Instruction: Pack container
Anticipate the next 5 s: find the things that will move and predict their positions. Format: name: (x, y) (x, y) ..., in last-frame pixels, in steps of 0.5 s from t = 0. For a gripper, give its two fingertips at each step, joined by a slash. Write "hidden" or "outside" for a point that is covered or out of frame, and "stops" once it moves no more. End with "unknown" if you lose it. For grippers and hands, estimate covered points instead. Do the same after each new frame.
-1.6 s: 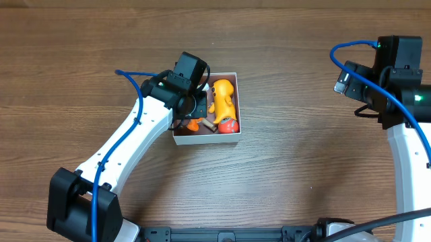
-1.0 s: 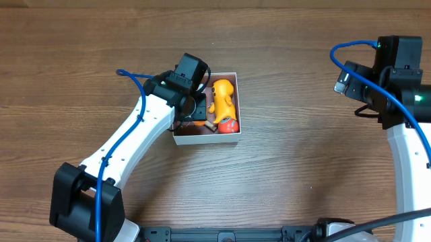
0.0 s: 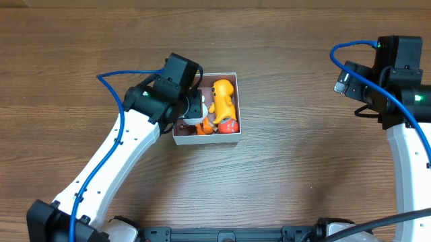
robot's left gripper: (180, 104)/(199, 104) (189, 104)/(203, 104) (189, 111)/(202, 110) (194, 115)/(195, 115) (190, 117)/(191, 117) (157, 108)/(191, 106) (123, 104)/(157, 94) stops
robot's right gripper: (347, 77)/(387, 90) (347, 77)/(387, 90) (347, 77)/(387, 90) (347, 77)/(387, 90) (347, 77)/(387, 90) (347, 77)/(387, 90) (347, 77)/(387, 90) (347, 77)/(387, 90) (347, 77)/(387, 90) (347, 77)/(387, 90) (400, 116)/outside

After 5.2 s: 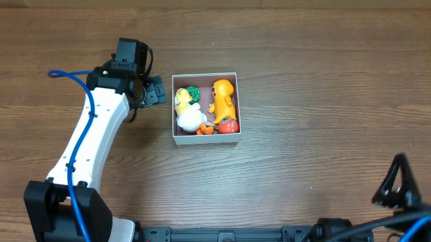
robot's left gripper: (123, 104)/(157, 94) (123, 104)/(157, 94) (123, 104)/(157, 94) (123, 104)/(157, 94) (123, 104)/(157, 94) (123, 104)/(157, 94) (123, 104)/(157, 94) (67, 113)/(111, 97) (48, 202)/(92, 186) (61, 223)/(102, 211) (84, 154)/(119, 144)
robot's right gripper: (398, 153)/outside (338, 137)/(378, 141) (318, 130)/(353, 129) (313, 129)/(347, 128) (309, 131)/(343, 130) stops

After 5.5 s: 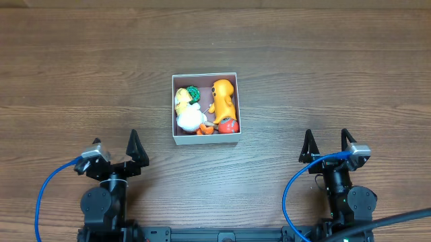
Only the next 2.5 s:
robot's left gripper: (101, 139)/(134, 131) (103, 137)/(141, 137) stops

